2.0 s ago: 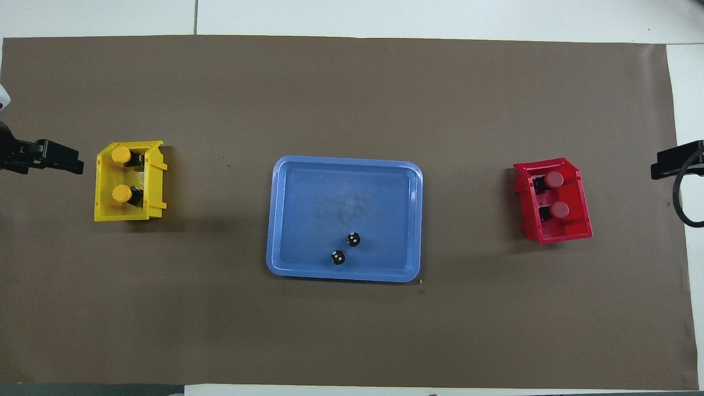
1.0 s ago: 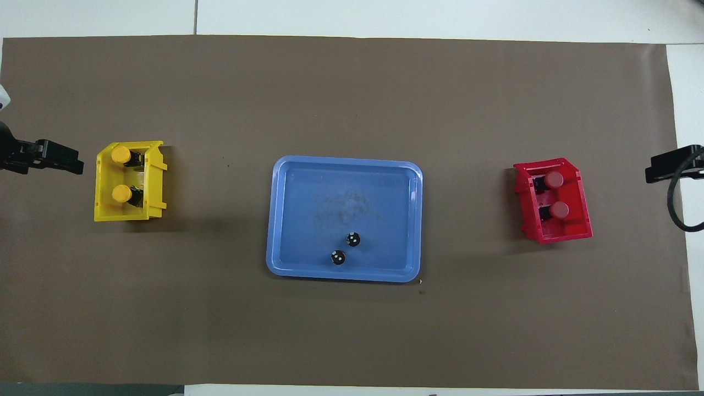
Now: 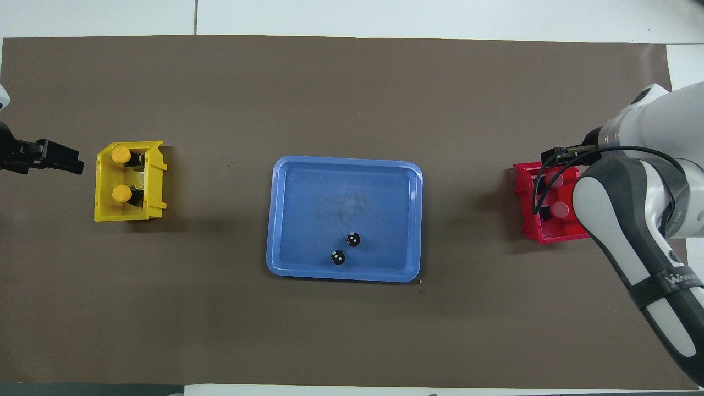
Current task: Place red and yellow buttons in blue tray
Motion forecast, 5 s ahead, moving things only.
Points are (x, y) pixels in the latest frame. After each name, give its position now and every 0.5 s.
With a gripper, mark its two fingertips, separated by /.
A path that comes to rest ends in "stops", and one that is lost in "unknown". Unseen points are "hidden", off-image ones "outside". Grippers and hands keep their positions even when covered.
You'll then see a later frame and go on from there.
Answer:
red button: (550, 181) (550, 181) (550, 181) (550, 181) (555, 176) (521, 142) hidden hidden hidden (352, 189) (352, 189)
yellow button: (127, 157) (127, 157) (127, 157) (127, 157) (127, 157) (127, 157) (127, 157) (127, 157) (127, 157) (125, 156) (125, 143)
robot's left gripper: (76, 166)/(24, 167) (76, 166)/(24, 167) (76, 166)/(24, 167) (76, 166)/(24, 167) (76, 167)/(24, 167) (78, 155)/(26, 155) (131, 139)/(96, 140) (131, 143)/(103, 144) (132, 149)/(105, 151) (134, 154)/(111, 155) (111, 133)/(91, 133)
robot's right gripper: (584, 159)/(547, 162) (577, 169)/(547, 171) (571, 175)/(542, 177) (567, 175)/(540, 176) (561, 178)/(543, 179) (536, 134)/(515, 134) (386, 165)/(367, 163) (369, 180)/(352, 179) (366, 187)/(342, 185) (434, 141)/(404, 139) (563, 163)/(533, 164)

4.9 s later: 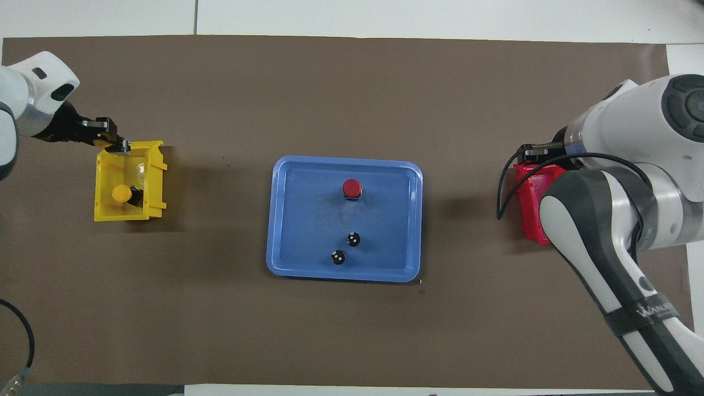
red button: hidden (554, 211) (554, 211) (554, 211) (554, 211) (556, 205) (540, 173) (470, 144) hidden hidden hidden
yellow button: (111, 143) (227, 145) (298, 174) (325, 191) stops
yellow button: (127, 195) (127, 195) hidden (127, 195) hidden (127, 195) (127, 195) (127, 195) (134, 191) (180, 170) (249, 173)
robot's left gripper: (113, 138)/(94, 139) (252, 143)/(232, 145) (308, 169)/(290, 171) (329, 185)/(311, 187) (284, 179)/(240, 182) (139, 152)/(100, 155) (126, 160)/(97, 161) (133, 179)/(105, 181) (128, 185)/(111, 186) (139, 148)/(117, 150) (284, 163)/(265, 168)
robot's right gripper: (556, 158)/(525, 159) (592, 186)/(564, 188) (577, 199)/(551, 202) (575, 202)/(549, 205) (571, 205)/(545, 209) (566, 207)/(549, 210) (568, 158)/(547, 161) (446, 147)/(426, 146) (412, 176)/(394, 176) (406, 192)/(388, 192) (448, 168)/(406, 165)

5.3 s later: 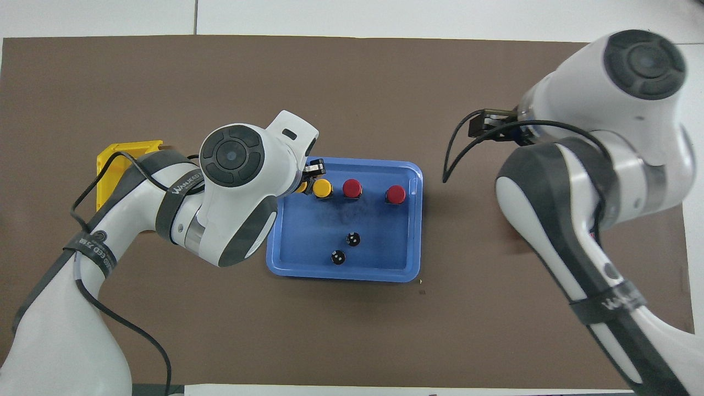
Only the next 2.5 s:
robot's left gripper: (306, 174)/(288, 178) (299, 176)/(282, 180) (293, 177)/(276, 182) (287, 178)/(248, 186) (227, 170)/(176, 170) (114, 167)/(58, 166)
robot's right gripper: (540, 143)/(490, 136) (648, 163)/(590, 156) (682, 169)/(618, 165) (680, 175)/(618, 172) (672, 176)/(610, 173) (672, 176)/(610, 174)

